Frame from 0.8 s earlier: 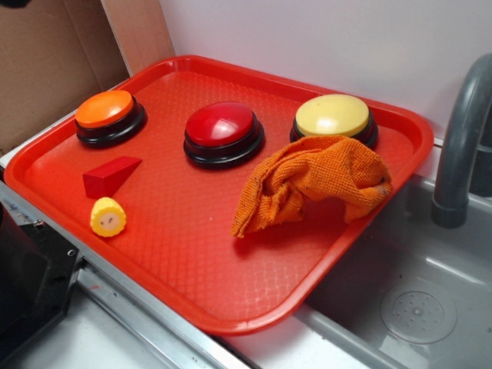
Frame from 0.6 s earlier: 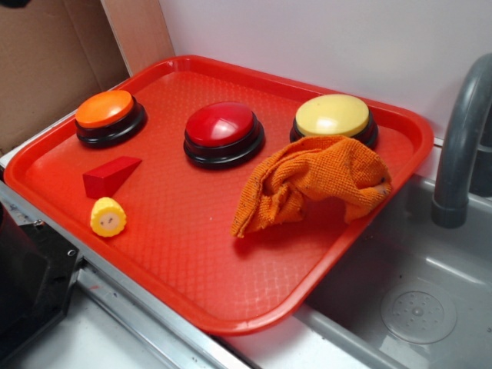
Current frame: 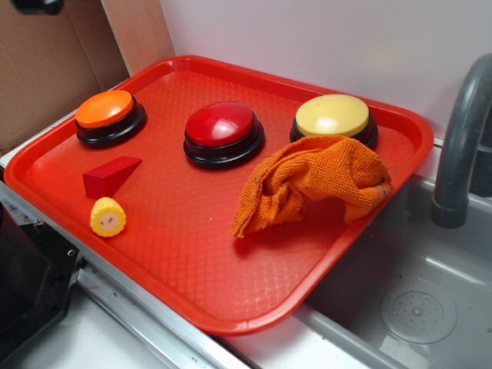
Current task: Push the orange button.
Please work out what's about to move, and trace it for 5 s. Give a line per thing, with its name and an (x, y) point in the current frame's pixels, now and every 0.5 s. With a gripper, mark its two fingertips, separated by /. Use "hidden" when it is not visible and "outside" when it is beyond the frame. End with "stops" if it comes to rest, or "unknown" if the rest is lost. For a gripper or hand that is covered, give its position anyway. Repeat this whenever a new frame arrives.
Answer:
orange button with black base: (110, 118) (110, 118) (110, 118) (110, 118) (110, 118) (103, 124) (96, 128) stops
robot's right gripper: outside/(54, 15) (16, 51)/(72, 54) (14, 80)/(68, 80) (13, 80)/(66, 80) (57, 91)/(108, 91) (87, 97)/(135, 96) (81, 105)/(127, 105) (54, 69)/(102, 64) (41, 54)/(90, 48) (31, 44)/(80, 38) (31, 39)/(80, 30)

